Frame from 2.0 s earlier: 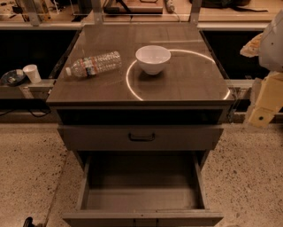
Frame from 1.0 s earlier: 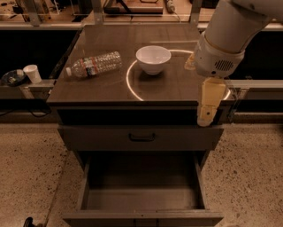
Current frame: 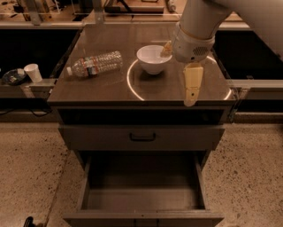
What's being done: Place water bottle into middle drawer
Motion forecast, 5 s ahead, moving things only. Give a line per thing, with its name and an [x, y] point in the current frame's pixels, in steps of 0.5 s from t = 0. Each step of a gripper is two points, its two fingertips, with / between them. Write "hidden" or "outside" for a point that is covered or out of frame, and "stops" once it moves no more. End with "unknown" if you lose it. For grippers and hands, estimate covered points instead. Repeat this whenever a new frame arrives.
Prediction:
clear plastic water bottle: [94, 65] [94, 65] [94, 65] [94, 65] [94, 65] [94, 65] [94, 65] [94, 65] [91, 63] stops
robot gripper with yellow fingers: [189, 105]/[161, 55] [175, 98]/[147, 52] [161, 91]/[132, 48] [153, 88]/[126, 48] [138, 82]/[115, 47] [124, 77]/[106, 45] [114, 76]/[100, 48] [104, 73]/[97, 57] [101, 70]/[96, 56] [100, 69]/[95, 56] [101, 71]/[97, 58]

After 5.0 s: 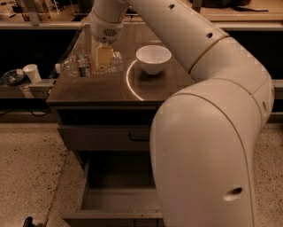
clear plastic water bottle: [90, 65] [90, 68] [86, 85] [84, 113] [93, 147] [99, 171] [101, 176] [113, 178] [129, 181] [133, 179] [137, 180]
robot gripper with yellow fingers: [101, 71]/[97, 58] [101, 76]/[97, 62] [96, 94]/[94, 80] [95, 123]/[93, 108] [103, 158]/[102, 143] [109, 182]/[108, 167] [110, 186]/[109, 171] [121, 188]/[120, 174] [136, 190]/[135, 177] [140, 189]/[139, 176] [142, 190]/[142, 177]

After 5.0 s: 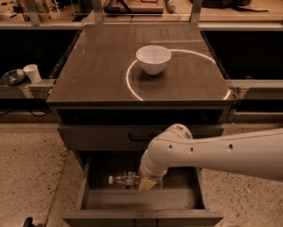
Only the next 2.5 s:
clear plastic water bottle: [137, 180] [143, 183] [150, 186] [150, 188] [149, 186] [149, 184]
robot gripper with yellow fingers: [142, 190]/[142, 177] [148, 193]/[149, 179] [153, 196]/[155, 181] [152, 198]/[155, 182] [151, 196]/[153, 179] [151, 194]/[153, 176]

